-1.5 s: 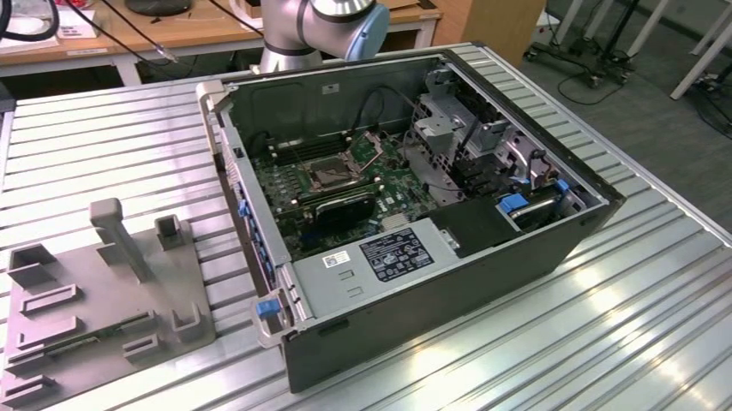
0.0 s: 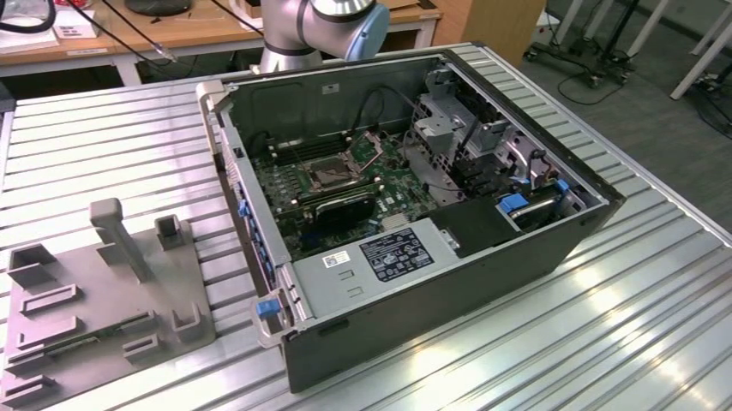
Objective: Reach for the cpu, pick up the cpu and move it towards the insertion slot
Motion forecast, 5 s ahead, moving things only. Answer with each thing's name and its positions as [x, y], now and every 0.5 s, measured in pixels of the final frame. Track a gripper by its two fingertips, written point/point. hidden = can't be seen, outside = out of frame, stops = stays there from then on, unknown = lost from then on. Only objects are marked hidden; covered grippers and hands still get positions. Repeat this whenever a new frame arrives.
gripper: outside outside outside outside outside outside outside [3, 202]/outside stops

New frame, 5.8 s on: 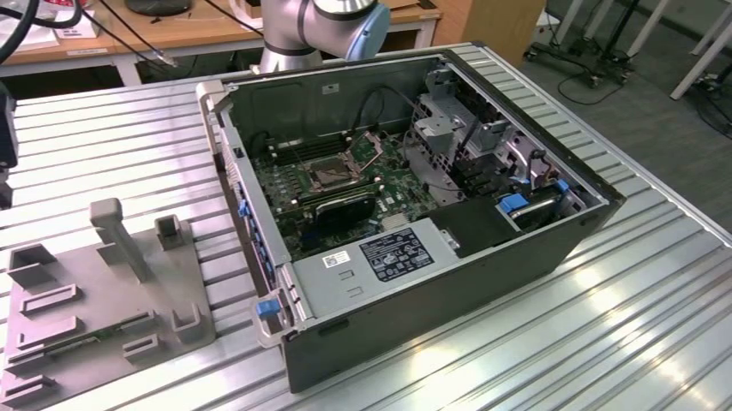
gripper: [7, 200]/outside [5, 197]/outside [2, 194]/outside outside outside outside outside outside outside [2, 183]/outside [5, 183]/outside

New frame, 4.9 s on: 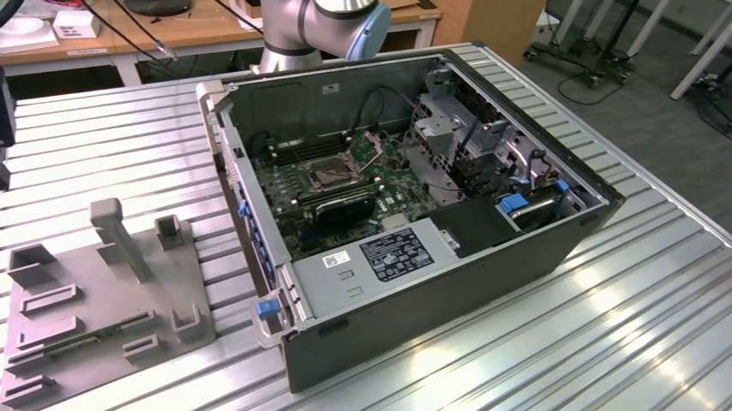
gripper: [5, 183]/outside [7, 182]/outside [11, 181]/outside [15, 181]/outside [16, 180]/outside [18, 180]/outside [19, 180]/outside [20, 180]/outside stops

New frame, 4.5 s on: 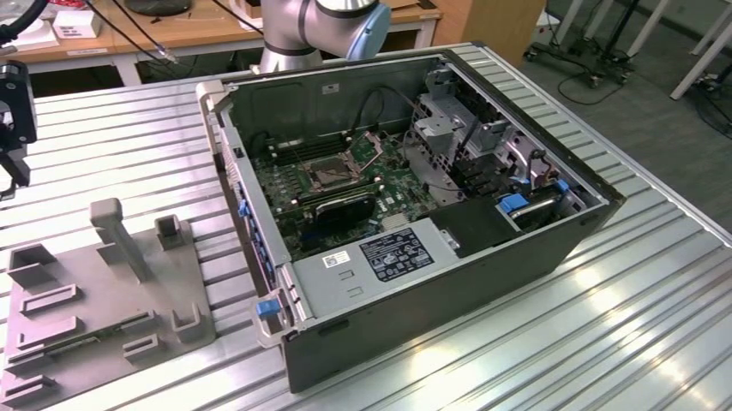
gripper: [24, 179]/outside [26, 178]/outside [28, 178]/outside [31, 178]/outside [33, 177]/outside [34, 177]/outside [39, 175]/outside stops

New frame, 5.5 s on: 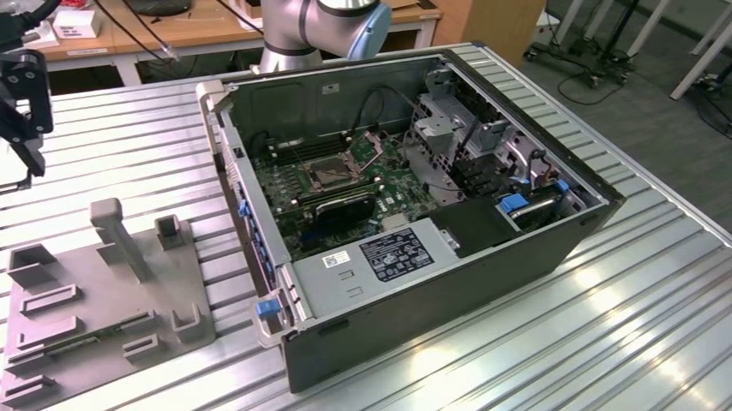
silver square CPU: [1, 177] [1, 175] [1, 174] [1, 172] [4, 172] [8, 170] [13, 169] [18, 167] [23, 166] [27, 165] [31, 164]
gripper: [39, 169]/outside [36, 165]/outside [36, 165]/outside [38, 164]/outside [43, 163]/outside [49, 162]/outside [55, 161]/outside [60, 160]/outside [64, 159]/[2, 171] [68, 158]/[6, 171] [72, 158]/[10, 170]

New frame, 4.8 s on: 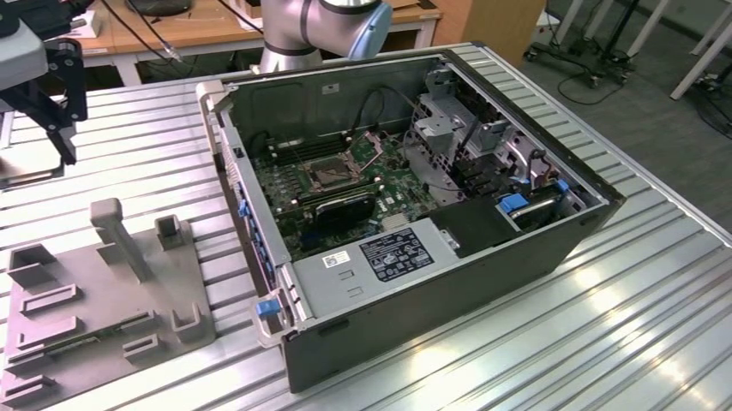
silver square CPU: [30, 164] [34, 163] [38, 163] [42, 162] [45, 161] [48, 161] [51, 160] [54, 160] [58, 159] stops
gripper: [70, 158]/[8, 170] [74, 157]/[13, 169] [78, 157]/[17, 169] [82, 156]/[21, 168] [85, 155]/[25, 167] [88, 155]/[28, 166] [90, 154]/[30, 166] [93, 154]/[33, 166] [96, 153]/[37, 165] [99, 153]/[41, 164] [103, 152]/[44, 163]

